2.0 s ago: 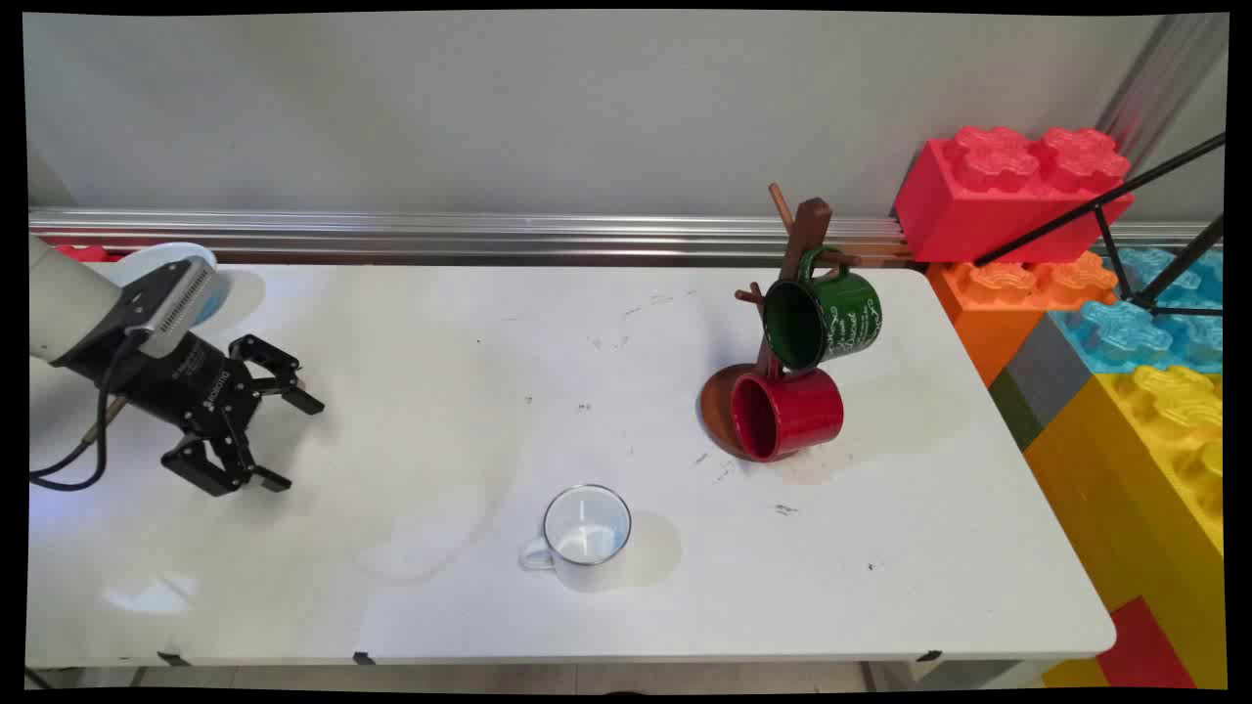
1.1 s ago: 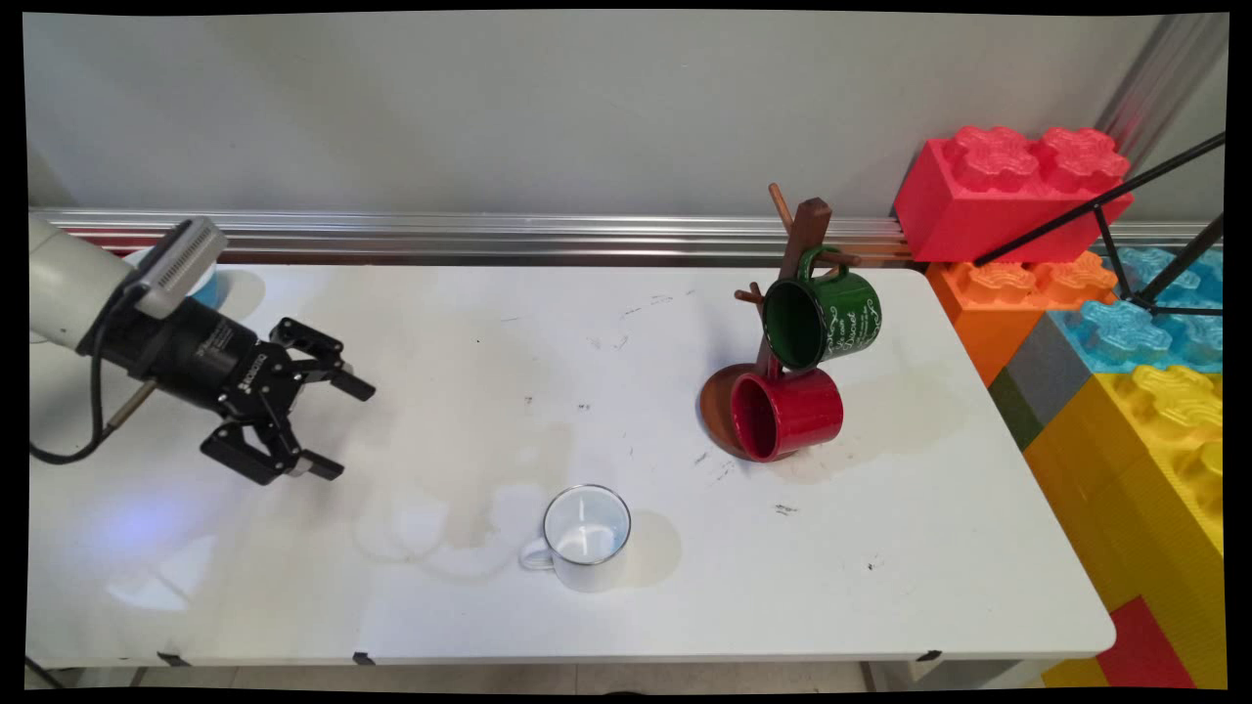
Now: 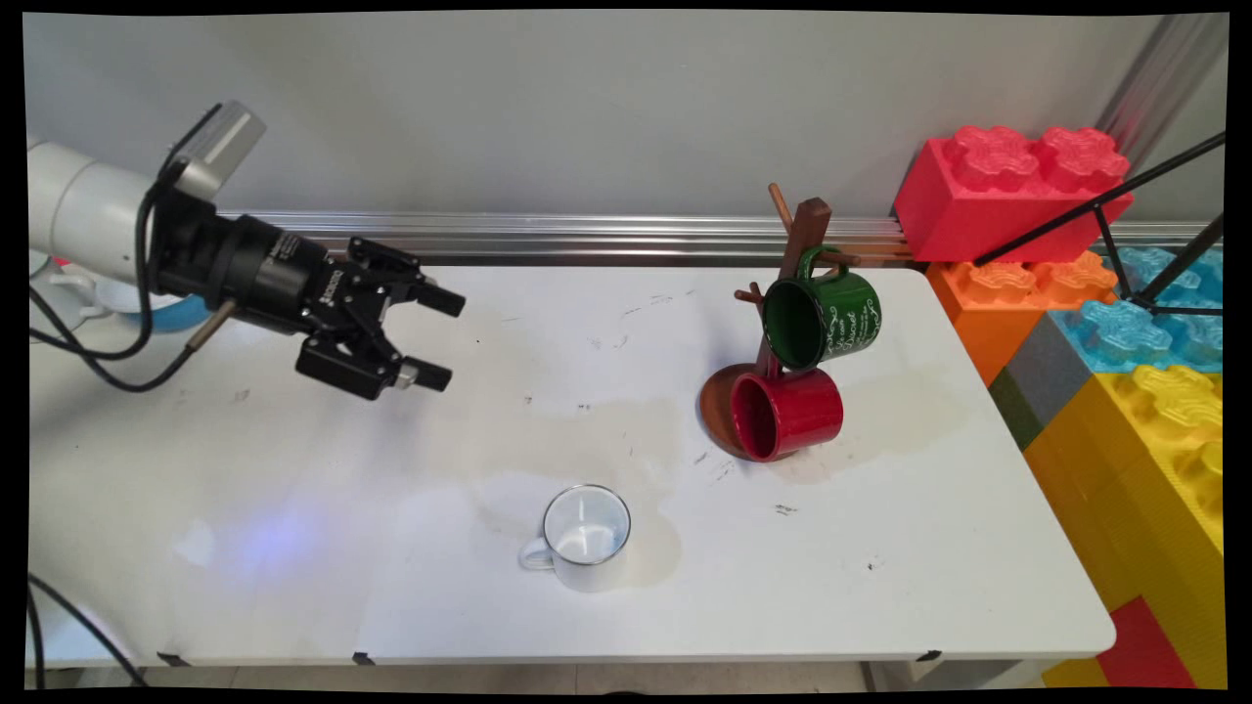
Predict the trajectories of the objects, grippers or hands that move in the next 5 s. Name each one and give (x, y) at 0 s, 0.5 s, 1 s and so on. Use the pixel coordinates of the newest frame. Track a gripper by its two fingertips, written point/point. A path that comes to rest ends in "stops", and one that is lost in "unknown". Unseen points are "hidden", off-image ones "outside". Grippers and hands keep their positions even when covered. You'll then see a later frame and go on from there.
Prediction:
black robot gripper: (448, 379)/(462, 307) (494, 359)/(497, 287) (554, 340)/(544, 268) (628, 325)/(598, 257) (692, 334)/(646, 272) (764, 355)/(702, 296) (819, 365)/(752, 311) (857, 363)/(788, 310) (884, 357)/(811, 304) (896, 351)/(823, 300) (902, 343)/(830, 295)

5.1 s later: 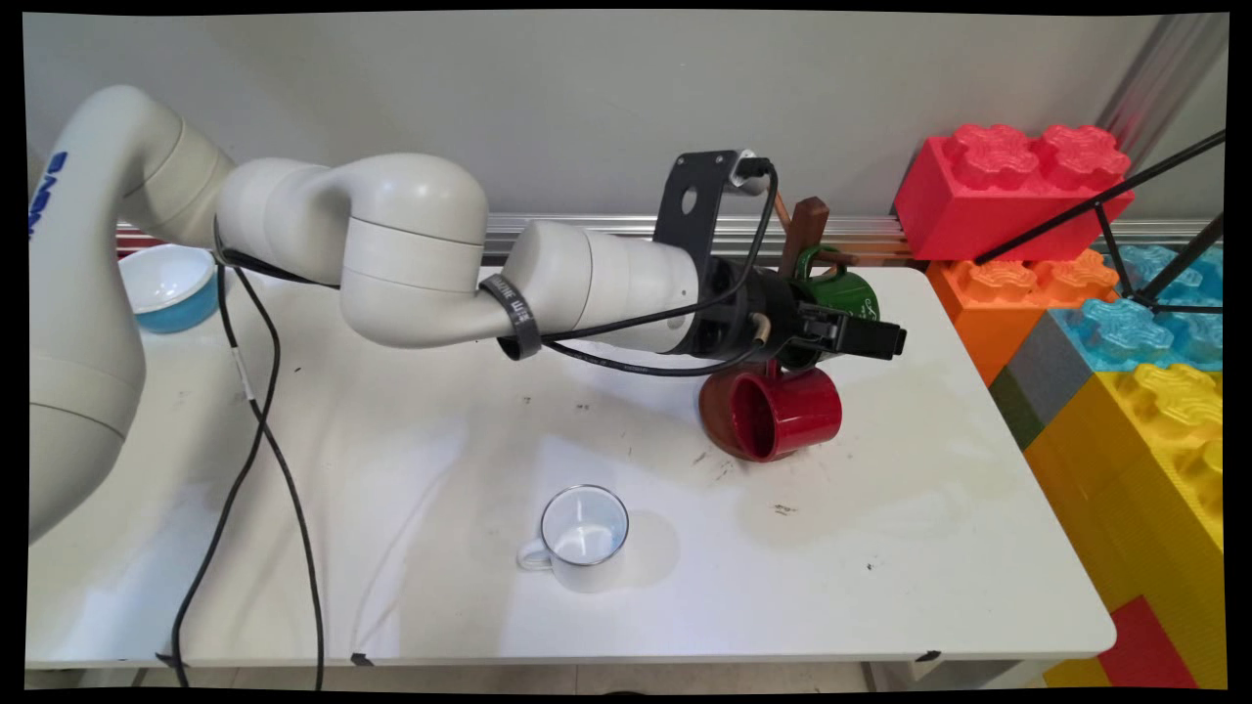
green patterned mug: (824, 315) (824, 315) (822, 311) (826, 309) (831, 307) (846, 315) (866, 342) (849, 350) (783, 349) (705, 340) (659, 333)
black robot gripper: (904, 340)/(831, 293) (900, 337)/(835, 295) (869, 323)/(847, 309) (870, 317)/(854, 308) (876, 313)/(860, 305) (891, 322)/(875, 314) (909, 354)/(893, 344) (889, 368)/(874, 358) (816, 376)/(803, 365) (734, 374)/(725, 362) (686, 369)/(679, 357)

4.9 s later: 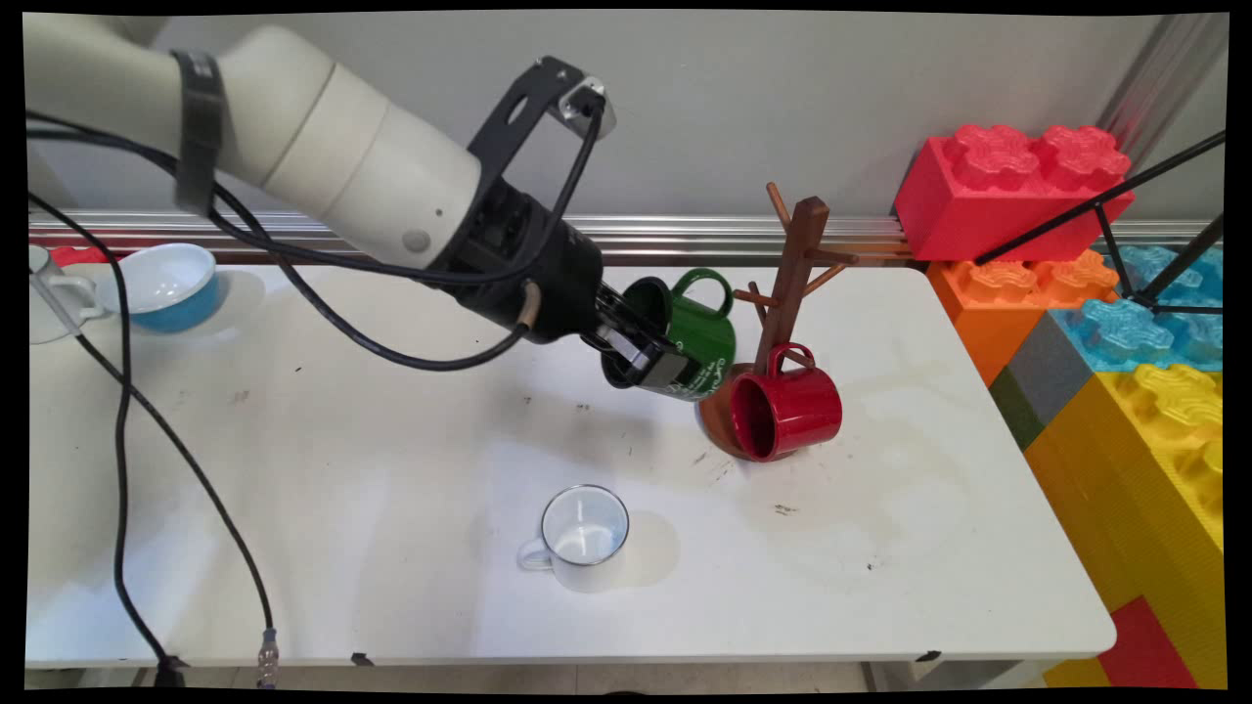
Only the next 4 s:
green patterned mug: (669, 338) (632, 318) (601, 304) (591, 309) (592, 338) (583, 362) (574, 377) (567, 385) (565, 385)
black robot gripper: (696, 374)/(689, 362) (657, 356)/(651, 345) (624, 339)/(620, 327) (608, 346)/(606, 334) (607, 372)/(605, 360) (597, 392)/(595, 380) (586, 406)/(584, 394) (582, 414)/(575, 397) (585, 418)/(565, 389)

